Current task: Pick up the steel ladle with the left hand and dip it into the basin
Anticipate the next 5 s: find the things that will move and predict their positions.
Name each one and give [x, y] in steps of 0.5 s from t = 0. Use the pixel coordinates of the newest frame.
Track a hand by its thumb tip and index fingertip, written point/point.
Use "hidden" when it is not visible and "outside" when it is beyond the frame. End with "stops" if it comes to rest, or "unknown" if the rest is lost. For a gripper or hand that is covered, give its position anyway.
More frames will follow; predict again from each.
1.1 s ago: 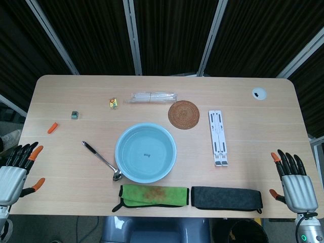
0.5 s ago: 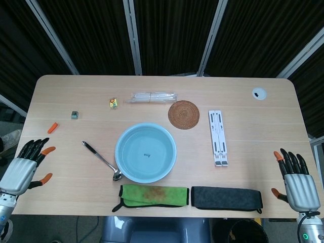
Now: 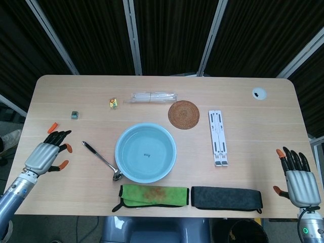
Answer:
steel ladle with black handle: [103, 160] [103, 160] [103, 160] [103, 160] [103, 160] [103, 161] [103, 161] [102, 164] [100, 171] [96, 174] [96, 177]
left robot hand: [68, 161]/[71, 152] [87, 154]/[90, 147] [97, 157]/[100, 152] [95, 161]/[99, 155] [96, 161]/[99, 155] [97, 159]/[100, 154] [98, 158]/[100, 155] [96, 161]/[98, 158] [91, 167]/[93, 164] [88, 171]/[90, 168] [88, 173]/[90, 170]
right robot hand: [274, 186]/[277, 149] [280, 184]/[285, 147] [283, 183]/[289, 146] [284, 183]/[290, 146] [283, 183]/[289, 146] [284, 183]/[290, 146] [284, 183]/[290, 146] [284, 183]/[290, 146] [283, 183]/[289, 146] stops

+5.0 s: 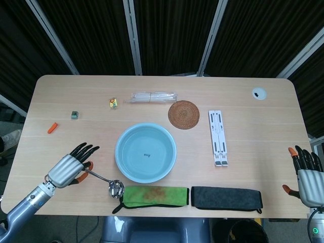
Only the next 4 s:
steel ladle with black handle: [96, 177] [99, 177] [102, 162] [102, 150] [113, 140] [128, 139] [136, 143] [137, 147] [137, 149]
left robot hand: [88, 173]/[90, 170] [90, 172]/[92, 169] [91, 158]/[93, 154] [93, 147]/[94, 144] [103, 139]/[104, 135] [119, 137]/[120, 134] [126, 140]/[128, 137] [127, 143]/[129, 140] [128, 145]/[129, 142]
right robot hand: [283, 185]/[289, 148] [283, 186]/[290, 148] [284, 186]/[291, 148] [283, 186]/[289, 148] [284, 184]/[291, 146] [285, 184]/[292, 146] [287, 184]/[295, 146] [288, 184]/[297, 146] [289, 184]/[298, 146]

